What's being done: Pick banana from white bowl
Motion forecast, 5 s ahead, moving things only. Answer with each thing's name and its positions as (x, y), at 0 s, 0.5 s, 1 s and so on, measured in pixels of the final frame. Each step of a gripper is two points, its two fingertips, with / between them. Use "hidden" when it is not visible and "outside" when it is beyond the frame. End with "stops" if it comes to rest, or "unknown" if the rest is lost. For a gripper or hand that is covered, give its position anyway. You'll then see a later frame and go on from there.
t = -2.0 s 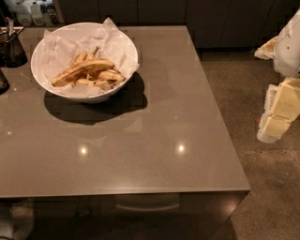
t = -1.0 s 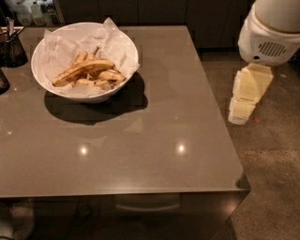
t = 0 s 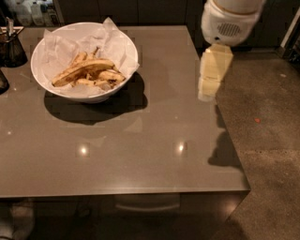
robot gripper: (206, 98)/(209, 33) (184, 83)/(183, 23) (170, 73)/(167, 18) (160, 67)/(157, 15) (151, 61)/(146, 12) (144, 61)/(137, 14) (135, 62)/(122, 20) (130, 64)/(118, 23) (120, 69)/(105, 30) (113, 74)/(96, 35) (111, 75)/(93, 36)

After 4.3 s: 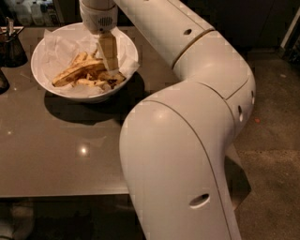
robot gripper: (113, 73)/(97, 34) (112, 74)/(94, 35) (110, 76)/(91, 37) (108, 76)/(90, 40) (105, 76)/(91, 49) (104, 77)/(92, 53) (102, 78)/(91, 56) (103, 77)/(94, 58) (102, 71)/(96, 59) (102, 70)/(97, 58) (98, 65)/(93, 54)

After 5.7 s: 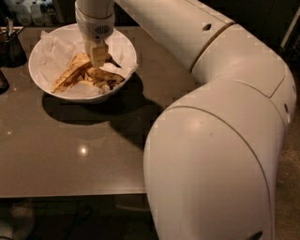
spotted yellow banana: (82, 68) (81, 67) (81, 64) (80, 62) (79, 60) (76, 56) (74, 60) (73, 62) (70, 71) (71, 93) (69, 102)
robot gripper: (97, 67)/(92, 55) (96, 64)/(91, 53) (94, 62)/(90, 50) (93, 60)/(88, 47) (93, 57)/(88, 45) (90, 53)/(85, 41) (89, 57)/(84, 44) (88, 58)/(83, 45) (86, 67)/(82, 53) (91, 91)/(86, 76) (91, 101)/(86, 84)

